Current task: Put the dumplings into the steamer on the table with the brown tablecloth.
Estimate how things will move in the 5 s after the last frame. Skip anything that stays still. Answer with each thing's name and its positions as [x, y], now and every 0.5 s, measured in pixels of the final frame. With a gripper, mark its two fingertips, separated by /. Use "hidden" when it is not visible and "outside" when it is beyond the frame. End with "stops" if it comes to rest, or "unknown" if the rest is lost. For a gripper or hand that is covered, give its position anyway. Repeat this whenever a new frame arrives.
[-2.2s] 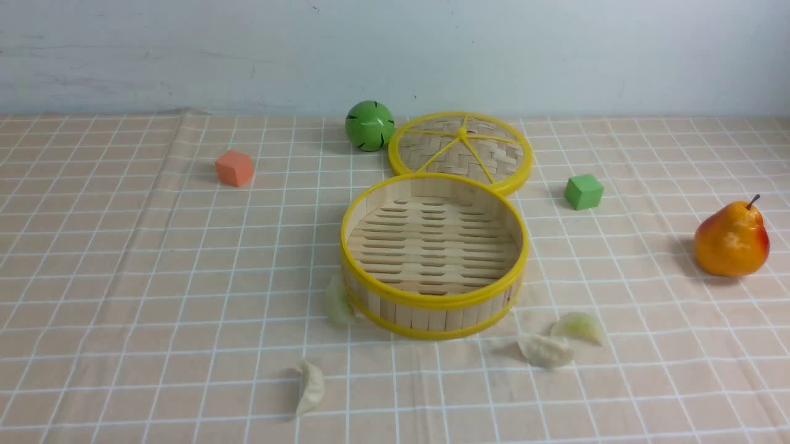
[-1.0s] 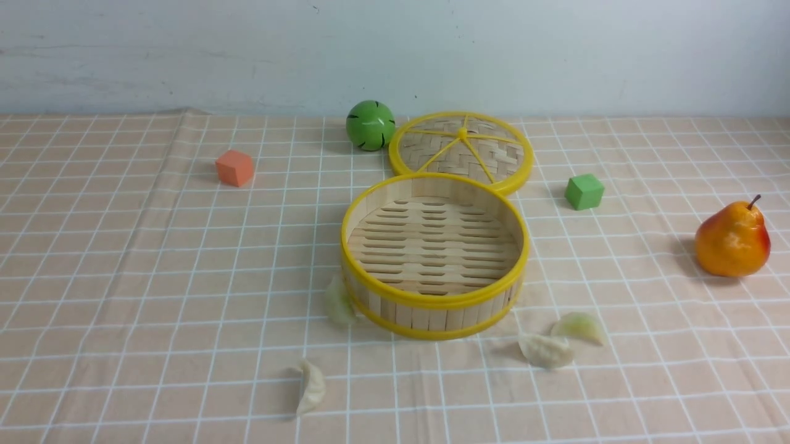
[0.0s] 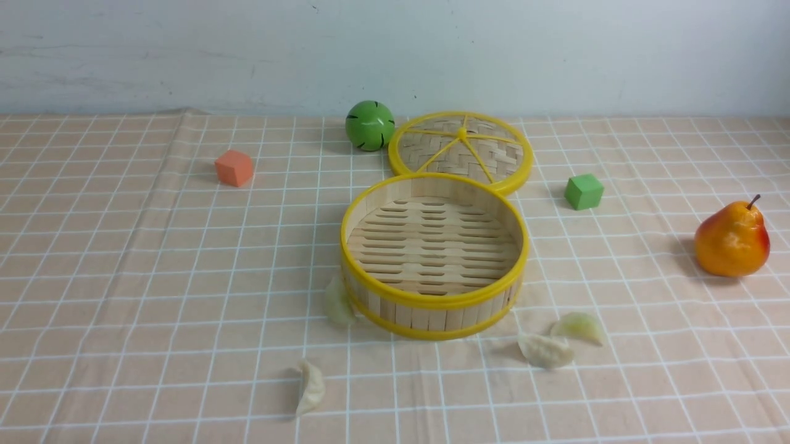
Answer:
white dumpling: [310, 387] [310, 387] [310, 387] [310, 387] [310, 387] [312, 388] [369, 273] [431, 240] stops
robot's left gripper: outside outside/[67, 440] [6, 350]/[15, 345] [130, 392]/[130, 392] [268, 378]/[326, 395] [311, 387]/[328, 392] [374, 245]/[391, 248] [433, 239]/[448, 241] [407, 222]/[457, 229] [251, 131]/[314, 133] [250, 273]/[303, 276]
robot's right gripper: outside outside outside [728, 421]/[728, 421] outside outside outside outside outside outside outside

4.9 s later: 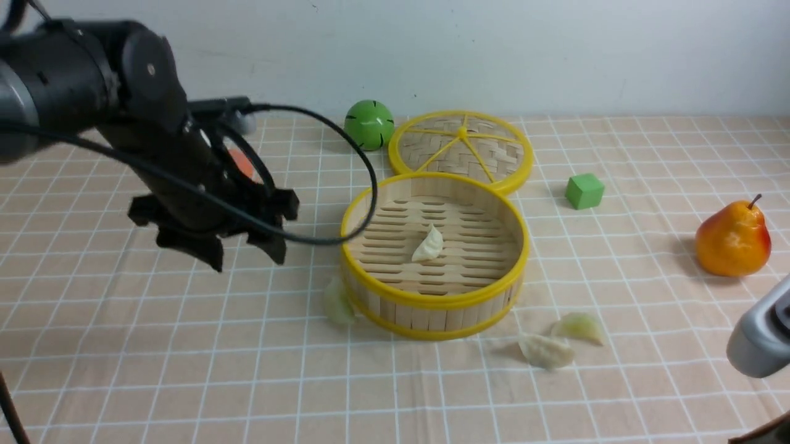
pale green dumpling: [338, 302] [338, 302] [338, 302] [336, 306] [322, 253] [374, 216] [368, 252] [369, 243] stops
white dumpling: [546, 350] [546, 350] [546, 350] [546, 350] [546, 350] [546, 350] [546, 350] [546, 350] [546, 350] [514, 313] [483, 275]
robot's left gripper: [228, 254]/[283, 254] [299, 289]/[347, 292] [312, 296]/[348, 295] [329, 303]/[344, 301] [317, 241]/[334, 241] [372, 201]/[388, 202] [360, 234]/[384, 239] [320, 126]/[366, 133] [218, 29]/[218, 29] [61, 229]/[61, 229] outside
robot's right gripper: outside outside outside outside outside outside outside/[738, 443] [661, 306]/[674, 299] [511, 350]/[542, 316] [529, 360]/[544, 344] [480, 238]/[499, 227]

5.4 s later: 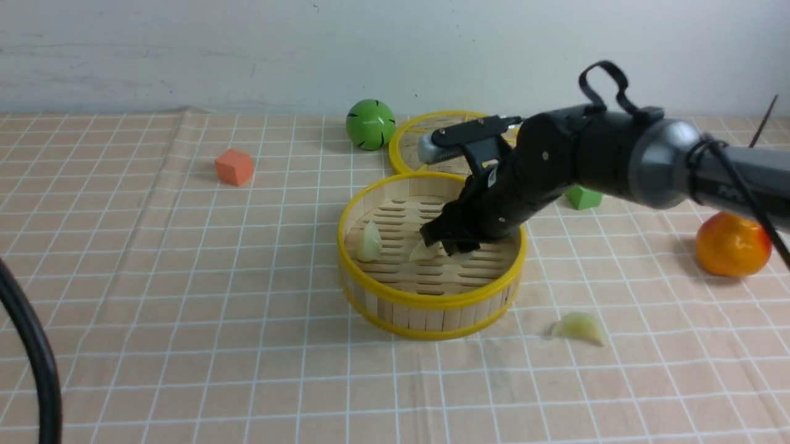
pale green dumpling: [579, 328] [579, 328] [569, 321] [516, 285] [464, 250] [434, 239] [437, 267] [438, 277] stops
robot's left gripper: outside outside outside outside outside outside [16, 423]/[23, 426] outside outside outside outside
robot's right gripper: [446, 242]/[467, 235] [497, 213]/[540, 191] [575, 306]/[612, 280] [566, 339]/[589, 320] [528, 248]/[543, 238] [436, 277]/[450, 267] [444, 255]/[471, 238] [574, 121]/[574, 121] [764, 199]/[764, 199] outside outside

